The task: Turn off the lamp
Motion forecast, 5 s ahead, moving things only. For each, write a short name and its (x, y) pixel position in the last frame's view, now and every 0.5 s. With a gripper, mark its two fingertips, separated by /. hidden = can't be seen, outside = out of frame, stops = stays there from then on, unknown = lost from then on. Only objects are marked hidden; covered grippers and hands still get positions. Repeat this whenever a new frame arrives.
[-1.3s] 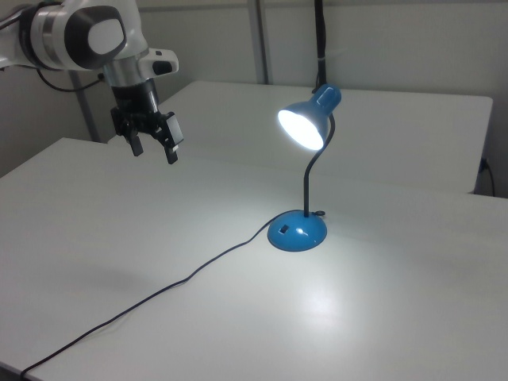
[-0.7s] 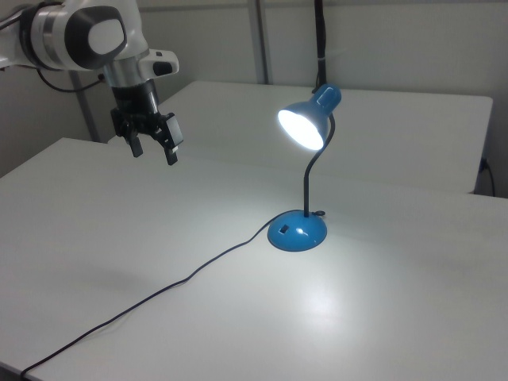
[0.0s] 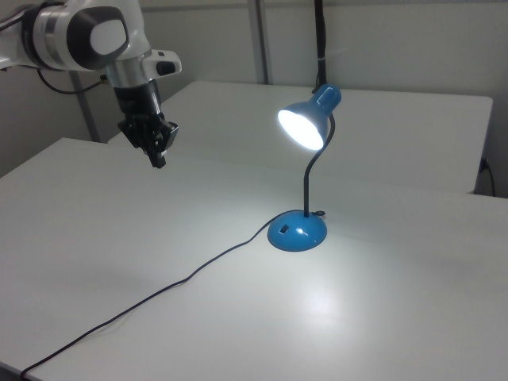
gripper: (163, 166)/(158, 165) (161, 167)/(161, 167) (196, 182)/(195, 182) (238, 207)/(238, 207) (256, 220)/(256, 220) (263, 224)/(263, 224) (275, 226)/(275, 226) (280, 230)/(280, 229) (283, 232)/(282, 232) stops

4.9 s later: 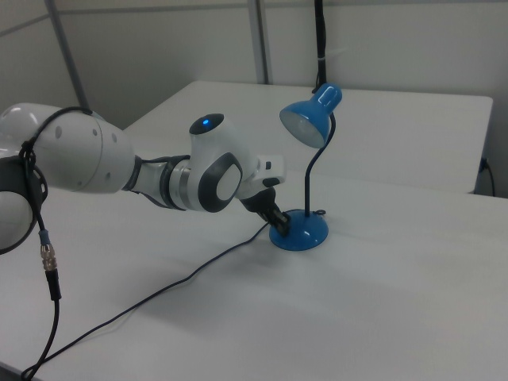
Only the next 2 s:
gripper: (286, 233)/(285, 233) (248, 218)/(248, 218) (189, 199)/(189, 199) (170, 178)/(164, 177) (176, 171)/(146, 168)

